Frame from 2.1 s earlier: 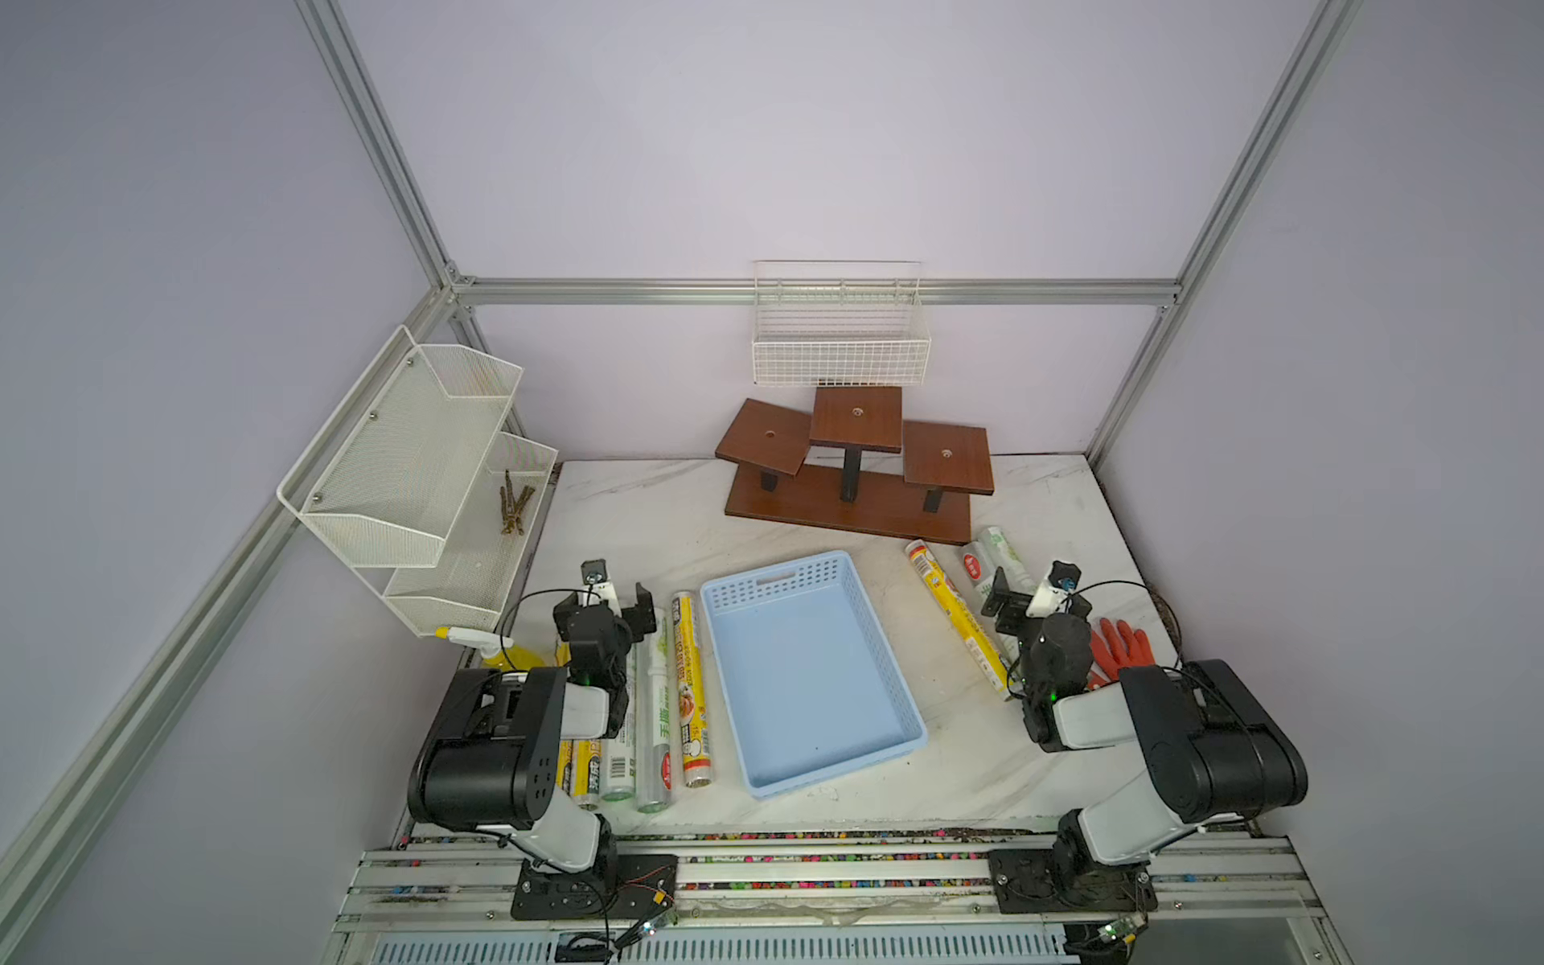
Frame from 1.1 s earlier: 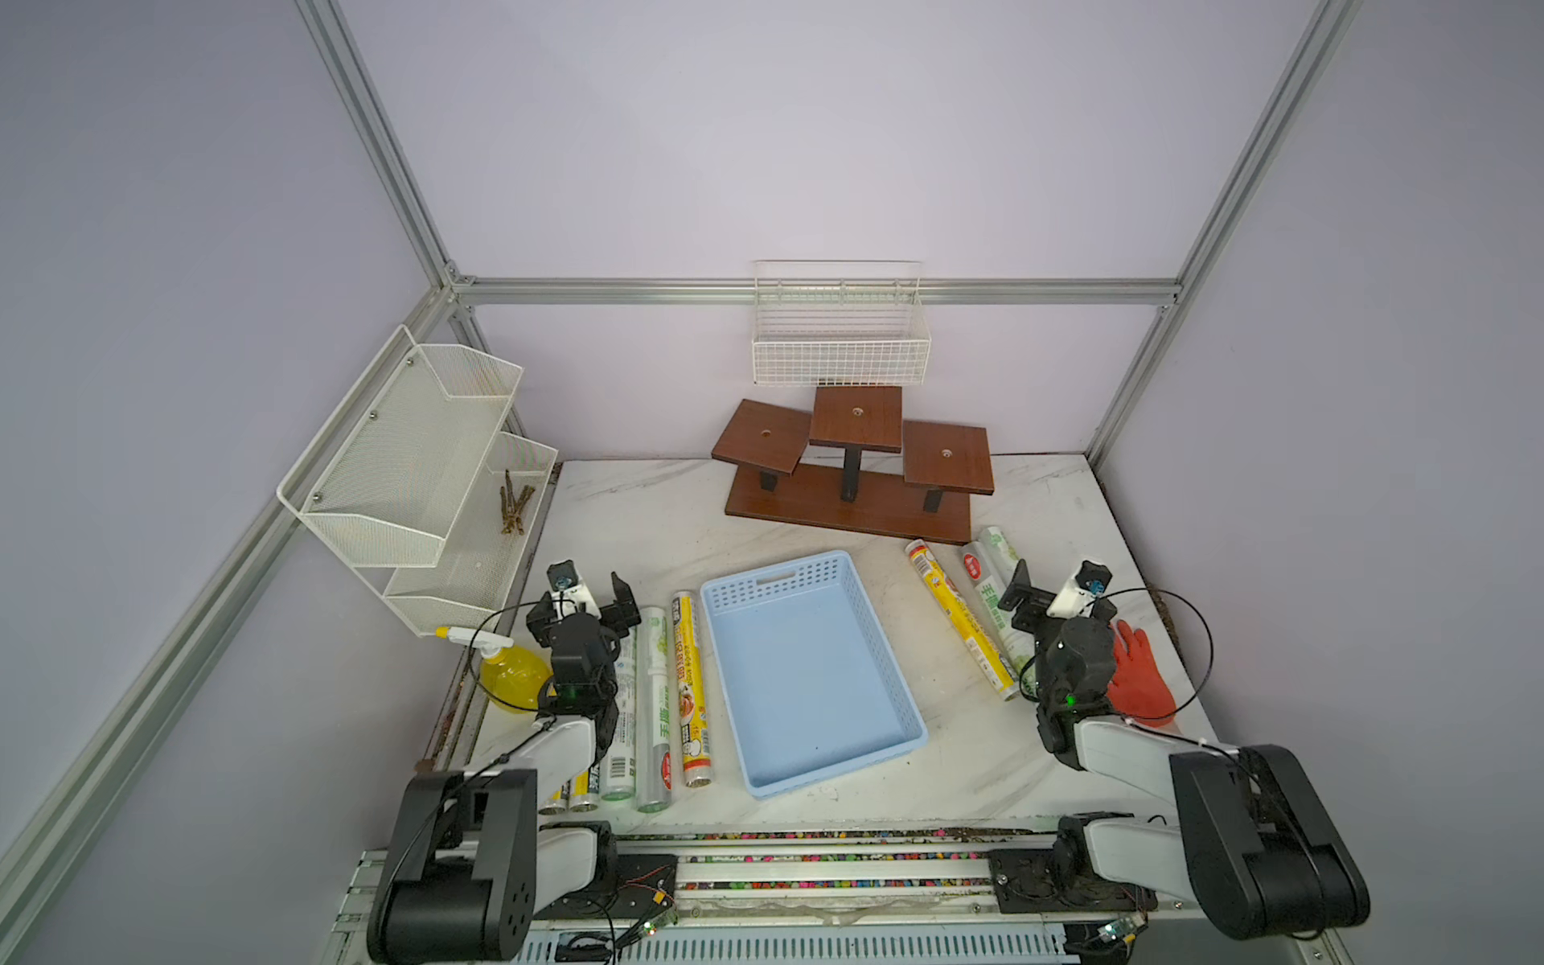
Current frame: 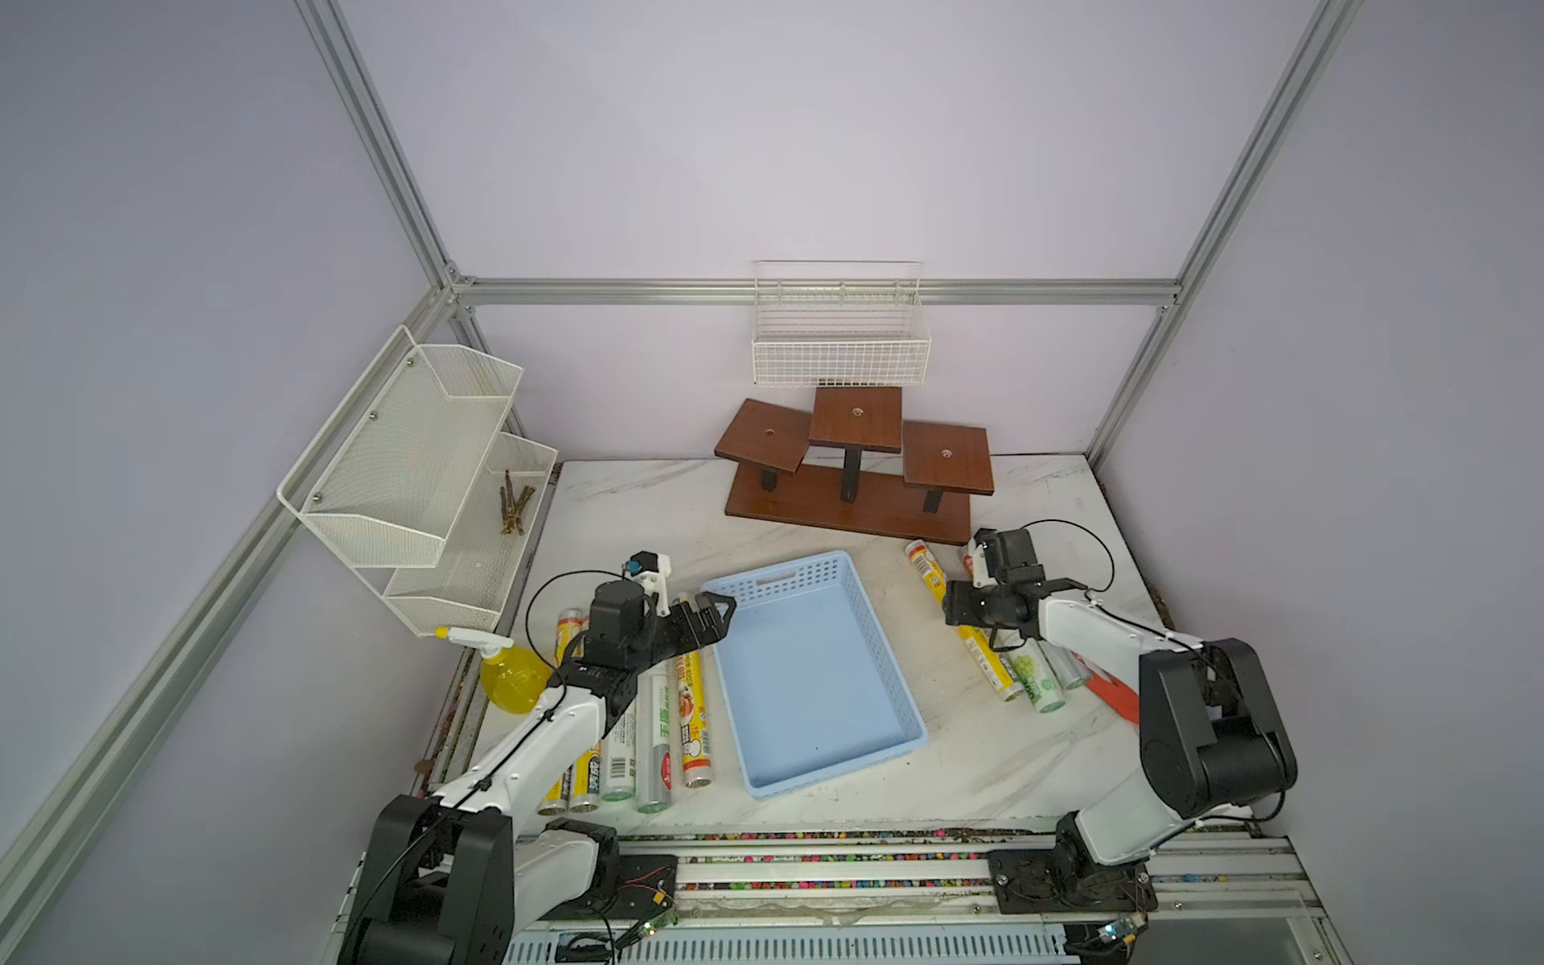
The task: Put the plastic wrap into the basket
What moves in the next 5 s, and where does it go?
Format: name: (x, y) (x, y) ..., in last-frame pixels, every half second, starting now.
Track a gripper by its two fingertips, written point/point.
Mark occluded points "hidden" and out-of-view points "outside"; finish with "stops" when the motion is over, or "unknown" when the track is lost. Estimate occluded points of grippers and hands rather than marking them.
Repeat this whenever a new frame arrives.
blue plastic basket: (808, 671) (817, 668) (829, 666) stops
yellow plastic wrap roll: (963, 620) (951, 622) (948, 618) (948, 613) (886, 631) (816, 663) (797, 662) (788, 665) (774, 671) stops
robot's left gripper: (691, 618)/(734, 603) (726, 652)/(772, 641) (738, 638)/(785, 626) (762, 632)/(807, 621) (735, 621)/(783, 611) (709, 632)/(760, 622) (709, 629)/(759, 620) (699, 628)/(751, 617) (675, 642)/(726, 627) (700, 630)/(749, 617) (732, 600)/(784, 589)
robot's right gripper: (944, 604)/(981, 606) (931, 623)/(964, 620) (932, 622)/(956, 621) (954, 611)/(980, 615) (856, 621)/(875, 626) (795, 653)/(814, 660) (775, 644)/(794, 653) (770, 655)/(789, 663) (765, 654)/(786, 663) (776, 643)/(801, 651) (924, 574)/(962, 591)

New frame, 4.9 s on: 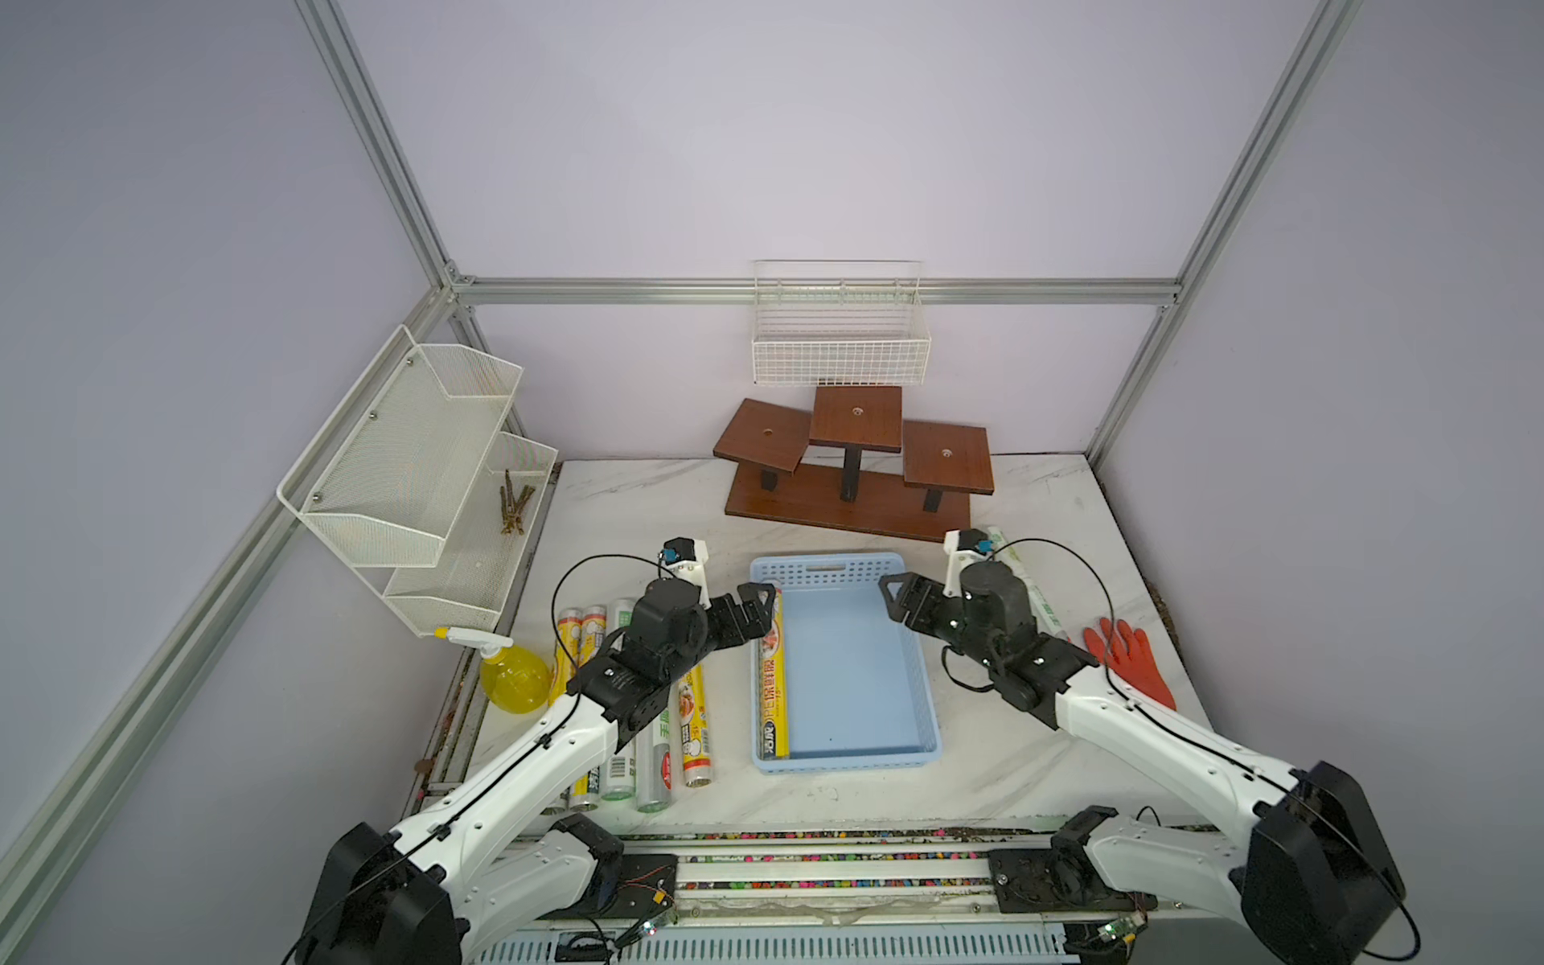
white and green plastic wrap roll: (1011, 627) (1011, 627) (1011, 627) (1006, 628) (981, 629) (971, 635) (972, 631) (912, 629) (848, 643) (824, 655) (812, 663)
robot's left gripper: (723, 602)/(774, 590) (775, 597)/(831, 597) (806, 615)/(861, 622) (831, 617)/(886, 627) (832, 616)/(887, 626) (832, 615)/(887, 626) (811, 609)/(868, 618) (771, 610)/(830, 616) (742, 622)/(803, 625) (726, 630)/(787, 630) (722, 629)/(783, 628)
robot's right gripper: (883, 580)/(919, 593) (1002, 598)/(1042, 626) (993, 601)/(1030, 617) (985, 615)/(1024, 626) (949, 630)/(988, 634) (949, 622)/(980, 625) (956, 623)/(987, 629) (883, 620)/(908, 625) (820, 635)/(842, 643) (800, 644)/(820, 655) (786, 655)/(808, 665)

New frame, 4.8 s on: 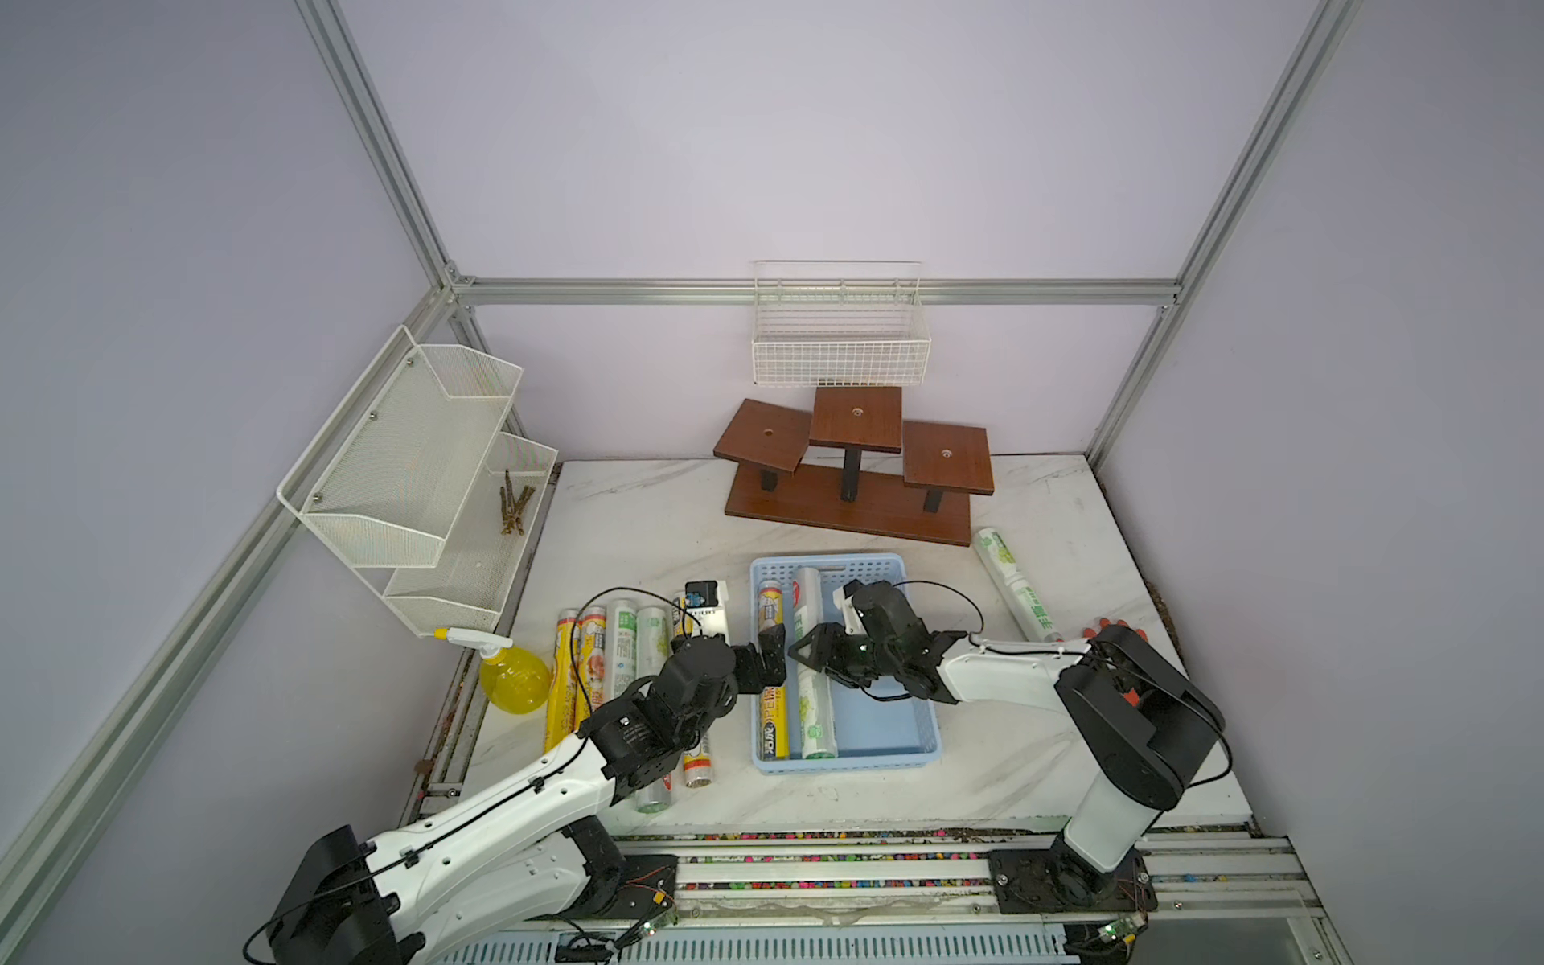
white and green plastic wrap roll: (1030, 606) (1030, 606) (1030, 606) (1030, 606) (1030, 606) (1030, 606) (1022, 607) (997, 608) (991, 612) (1000, 632) (974, 635)
robot's left gripper: (722, 629)/(783, 628) (722, 629)/(783, 628) (724, 631)/(784, 629) (723, 634)/(783, 633) (745, 609)/(806, 608) (833, 591)/(891, 596) (867, 602)/(924, 612) (860, 612)/(917, 622) (857, 610)/(914, 620) (866, 610)/(923, 620) (850, 613)/(906, 624)
robot's right gripper: (789, 653)/(810, 664) (787, 657)/(809, 668) (787, 658)/(811, 669) (785, 653)/(809, 665) (897, 564)/(941, 581) (1027, 583)/(1073, 610) (1005, 590)/(1045, 606) (959, 614)/(1001, 621) (968, 596)/(1005, 605) (983, 622)/(1014, 630) (954, 618)/(982, 627)

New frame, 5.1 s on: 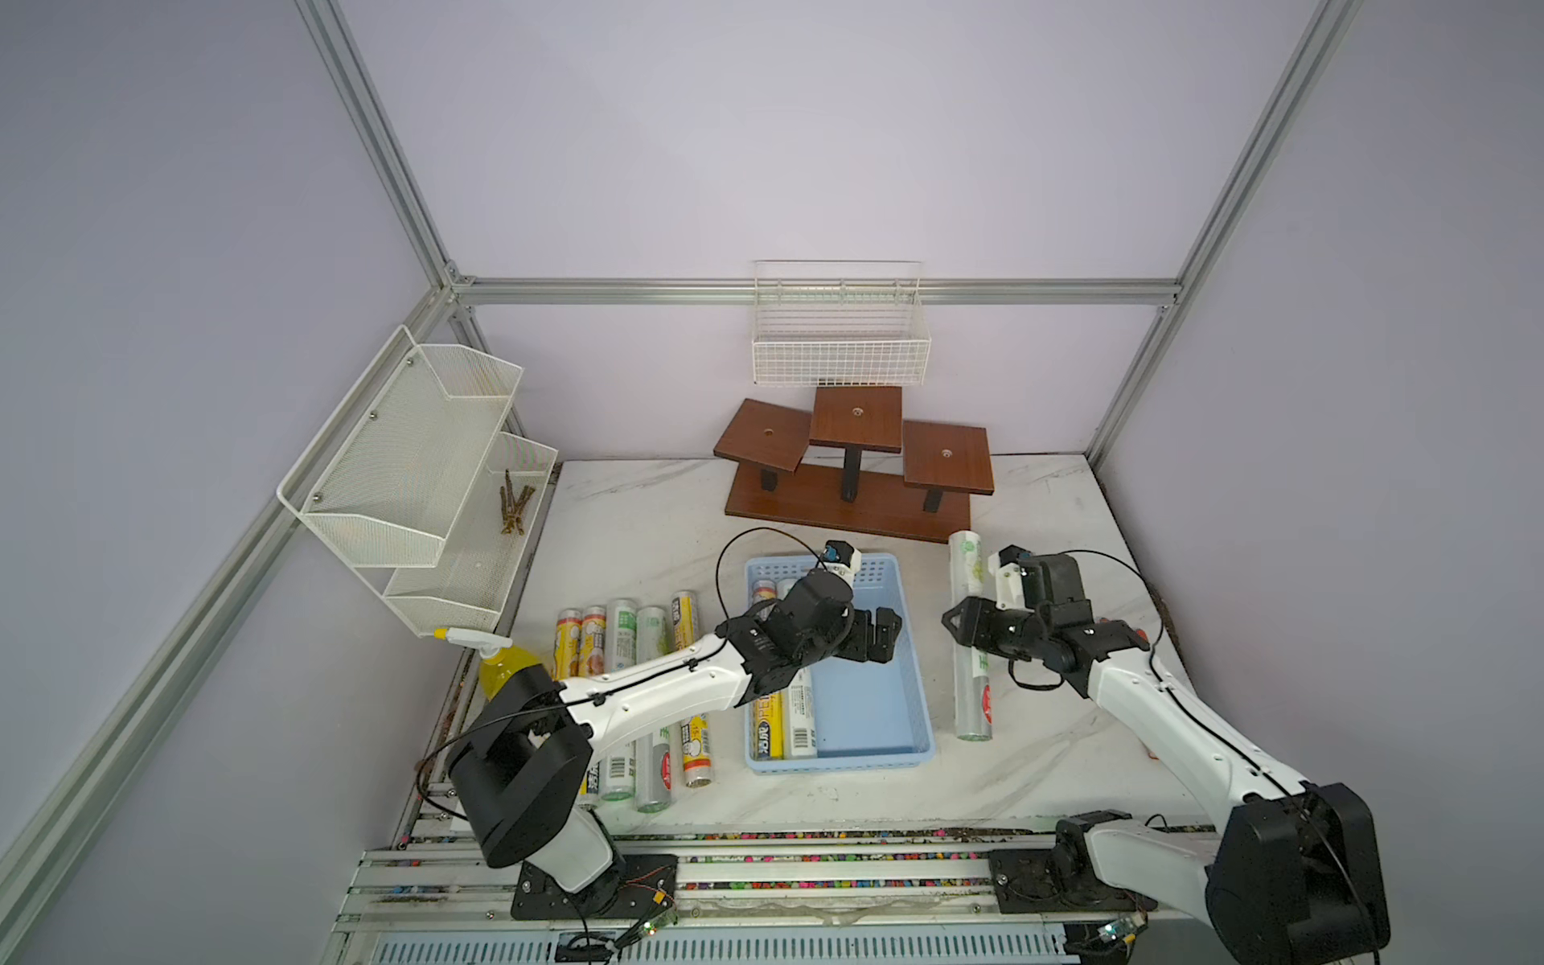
white and green plastic wrap roll: (970, 634) (898, 634) (858, 645) (844, 655) (836, 662) (833, 663) stops
robot's left gripper: (843, 613)/(900, 623) (796, 609)/(856, 616) (775, 613)/(836, 618) (767, 614)/(828, 617) (765, 613)/(827, 616) (766, 613)/(827, 616) (765, 614)/(827, 616) (722, 631)/(786, 632) (644, 664)/(701, 648) (630, 690)/(669, 672) (639, 698)/(677, 685)
robot's right gripper: (943, 619)/(970, 627) (871, 620)/(892, 627) (831, 628)/(852, 637) (819, 637)/(839, 648) (811, 648)/(832, 659) (809, 648)/(830, 659) (810, 646)/(833, 659) (813, 627)/(840, 640) (810, 625)/(837, 632) (743, 664)/(774, 646) (725, 682)/(768, 654)

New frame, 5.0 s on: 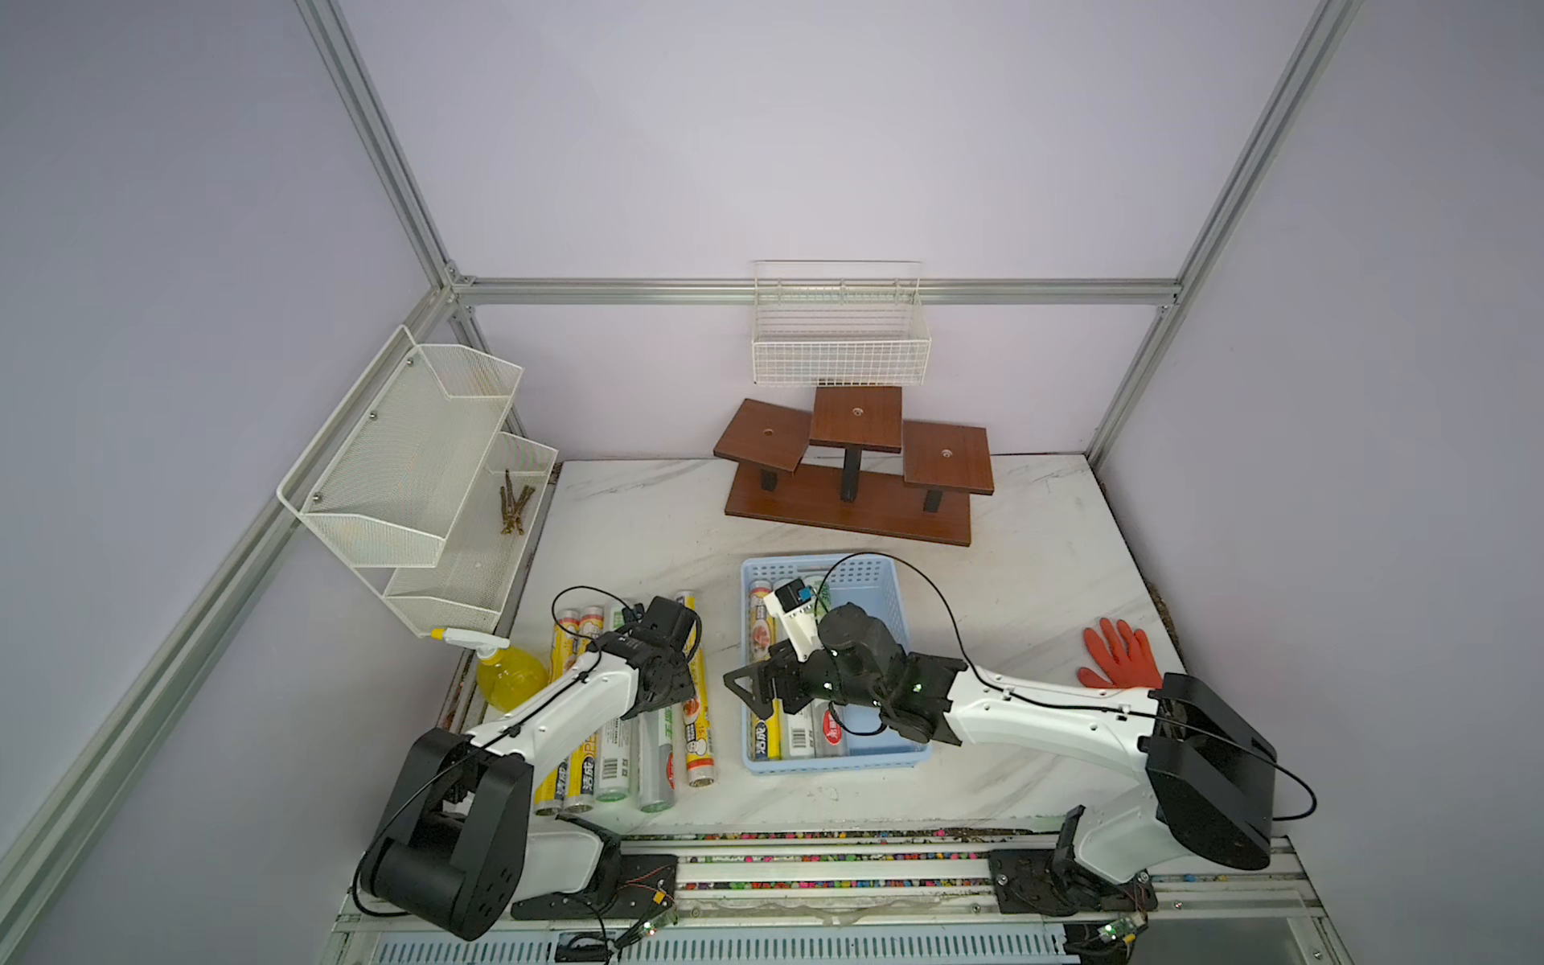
white and green plastic wrap roll: (656, 704) (670, 701) (689, 692) (717, 673) (745, 654) (829, 636) (865, 644) (873, 656) (876, 661) stops
robot's left gripper: (639, 698)/(677, 685) (656, 698)/(696, 689) (665, 690)/(695, 684) (662, 668)/(692, 663) (742, 630)/(770, 627) (830, 615)/(857, 610) (862, 627)/(888, 620) (869, 642)/(894, 635) (873, 647)/(900, 639) (870, 651)/(901, 641) (846, 618)/(883, 613)
robot's right gripper: (725, 682)/(768, 654) (727, 687)/(772, 665) (733, 681)/(779, 659) (751, 666)/(800, 646) (814, 613)/(863, 612) (890, 604)/(934, 618) (897, 624)/(940, 641) (897, 635)/(941, 652) (900, 638)/(946, 655) (903, 640)/(948, 657) (892, 628)/(931, 641)

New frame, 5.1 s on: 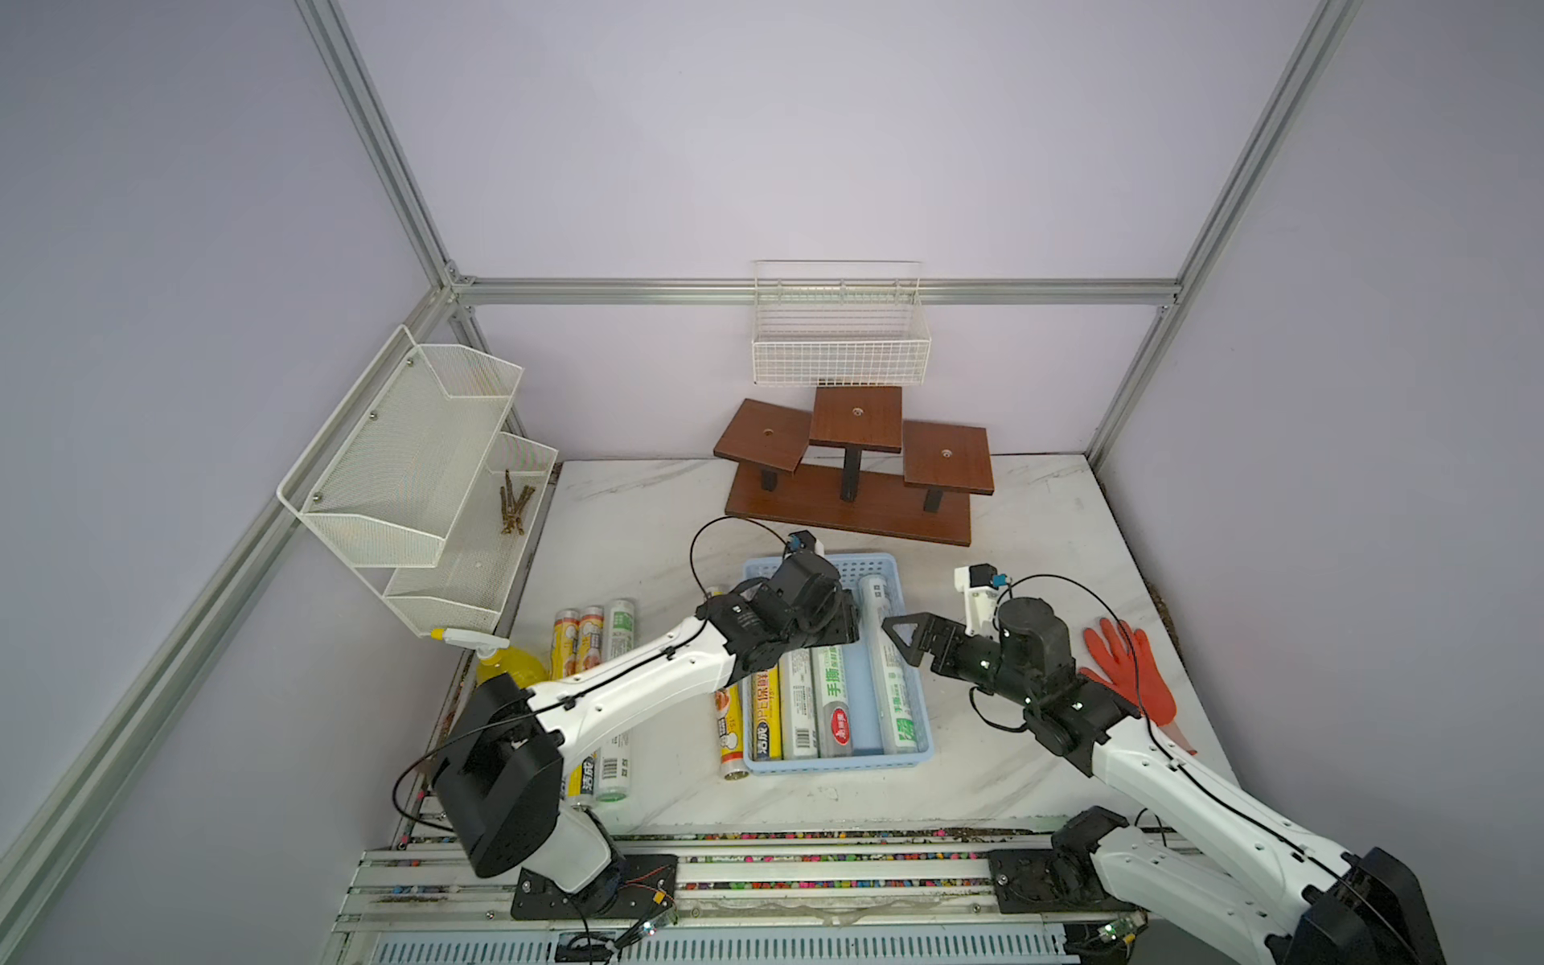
white and green plastic wrap roll: (618, 700) (618, 700) (618, 700) (627, 697) (656, 688) (658, 688) (665, 692) (691, 659) (759, 634) (823, 632) (854, 647)
robot's left gripper: (822, 616)/(859, 612) (632, 656)/(679, 637) (585, 701)/(632, 669) (609, 697)/(653, 675) (638, 687)/(676, 673) (644, 685)/(675, 676) (648, 688)/(678, 682) (676, 640)/(708, 635) (756, 622)/(784, 617) (817, 622)/(843, 615) (847, 637)/(874, 630)
robot's right gripper: (884, 624)/(920, 635) (761, 670)/(803, 654) (726, 683)/(770, 662) (707, 694)/(752, 674) (704, 687)/(751, 667) (708, 687)/(757, 668) (719, 675)/(769, 656) (761, 656)/(812, 641) (818, 629)/(867, 629) (859, 630)/(906, 637) (873, 636)/(922, 647)

